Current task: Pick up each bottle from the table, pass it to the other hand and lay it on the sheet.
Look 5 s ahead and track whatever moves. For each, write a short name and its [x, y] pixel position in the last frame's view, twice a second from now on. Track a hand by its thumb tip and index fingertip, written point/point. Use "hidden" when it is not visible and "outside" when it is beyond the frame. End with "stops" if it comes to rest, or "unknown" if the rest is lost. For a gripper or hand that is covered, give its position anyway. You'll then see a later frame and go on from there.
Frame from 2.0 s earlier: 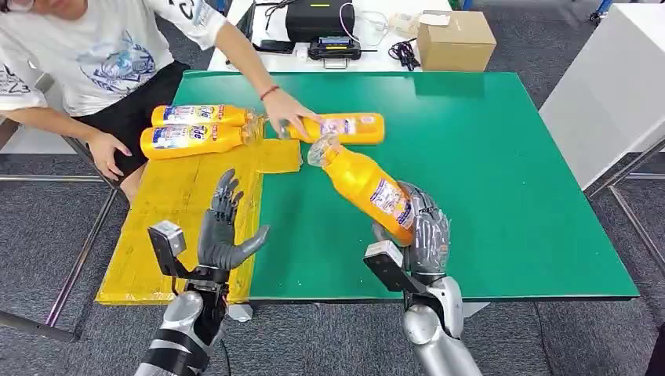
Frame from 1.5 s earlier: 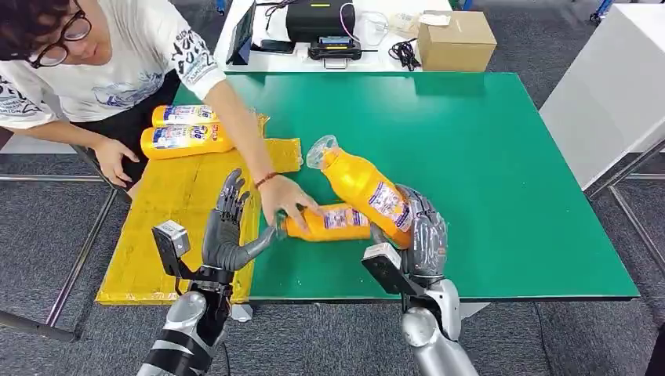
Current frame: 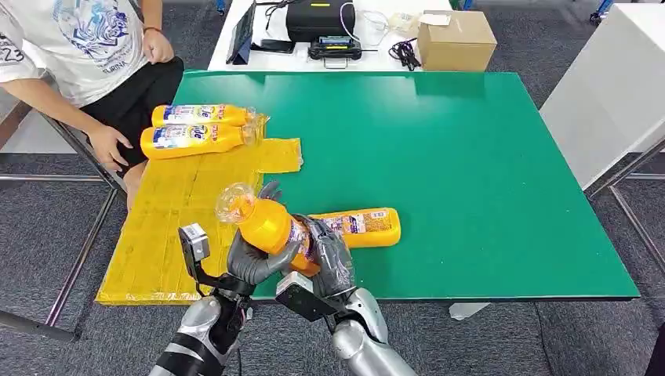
orange detergent bottle: [271, 228] [269, 230] [264, 224] [260, 222] [251, 217] [218, 204] [186, 190] [175, 189] [177, 206] [176, 219] [181, 221]
left robot hand: [299, 242]/[276, 183] [297, 240]/[283, 196] [287, 231]/[271, 190] [283, 227]/[267, 187] [273, 223]/[258, 183] [241, 214]/[232, 171] [208, 205]/[207, 160] [197, 206]/[204, 164] [203, 222]/[209, 185] [208, 234]/[211, 196] [221, 235]/[218, 187]
right robot hand: [288, 266]/[293, 215] [285, 266]/[292, 215] [267, 266]/[297, 198] [280, 258]/[301, 193] [293, 250]/[305, 187] [305, 243]/[315, 178] [316, 237]/[324, 169] [321, 234]/[325, 164] [314, 238]/[316, 168] [309, 240]/[308, 172] [305, 242]/[302, 175]

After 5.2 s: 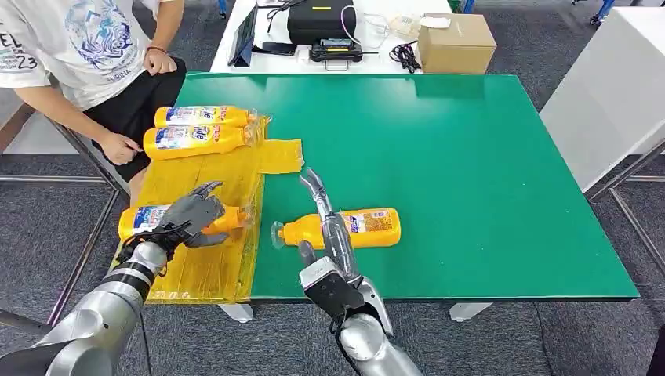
orange detergent bottle: [183, 221] [184, 221] [185, 221] [187, 220] [189, 193] [190, 166] stops
orange detergent bottle: [339, 228] [339, 228] [339, 228] [339, 228] [338, 228] [337, 227] [331, 222] [326, 206] [366, 180] [348, 187] [313, 203]
left robot hand: [226, 236]/[221, 183] [235, 219]/[230, 181] [192, 194]/[142, 158] [149, 169]/[54, 136] [169, 172]/[84, 135] [189, 176]/[113, 134] [206, 181]/[139, 137] [222, 194]/[165, 150] [230, 206]/[187, 162] [251, 221]/[215, 175] [276, 237]/[244, 189]
right robot hand: [303, 242]/[300, 177] [301, 239]/[295, 179] [310, 236]/[317, 187] [318, 234]/[340, 195] [334, 237]/[341, 196] [350, 241]/[342, 197] [349, 236]/[342, 201] [340, 227]/[345, 195] [367, 214]/[390, 173] [353, 226]/[373, 181] [325, 243]/[338, 196]
human hand on the left: [141, 149]/[134, 158] [134, 128]/[127, 141] [136, 159]/[129, 175] [137, 191]/[131, 208] outside outside outside outside outside outside outside

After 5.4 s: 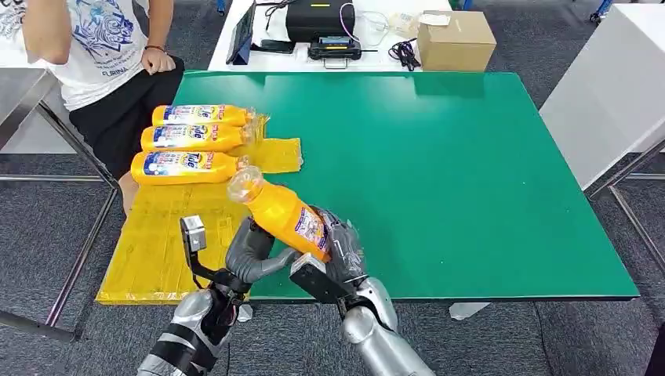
orange detergent bottle: [285, 216] [262, 236] [258, 238] [254, 232] [250, 225] [233, 221] [217, 208] [203, 212] [190, 216] [186, 219] [192, 218]
left robot hand: [296, 250]/[267, 199] [289, 256]/[276, 192] [284, 253]/[281, 213] [281, 243]/[270, 208] [277, 232]/[260, 204] [263, 222]/[245, 199] [232, 231]/[224, 183] [221, 231]/[219, 189] [210, 231]/[215, 196] [209, 235]/[213, 196] [229, 236]/[224, 184]
right robot hand: [302, 257]/[311, 208] [286, 269]/[283, 226] [279, 269]/[281, 227] [281, 262]/[294, 209] [284, 256]/[306, 190] [299, 234]/[322, 175] [305, 228]/[325, 167] [308, 225]/[326, 161] [311, 222]/[327, 154] [306, 224]/[318, 155] [299, 227]/[308, 161]

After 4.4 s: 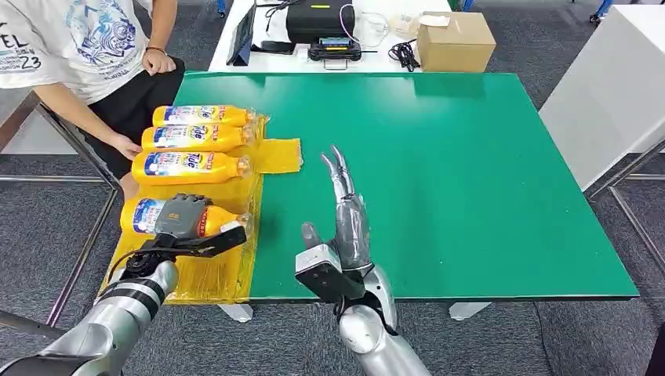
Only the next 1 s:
left robot hand: [204, 234]/[210, 199] [231, 240]/[223, 184] [224, 222]/[229, 185]
right robot hand: [308, 223]/[320, 154] [299, 227]/[310, 161] [296, 226]/[303, 163]

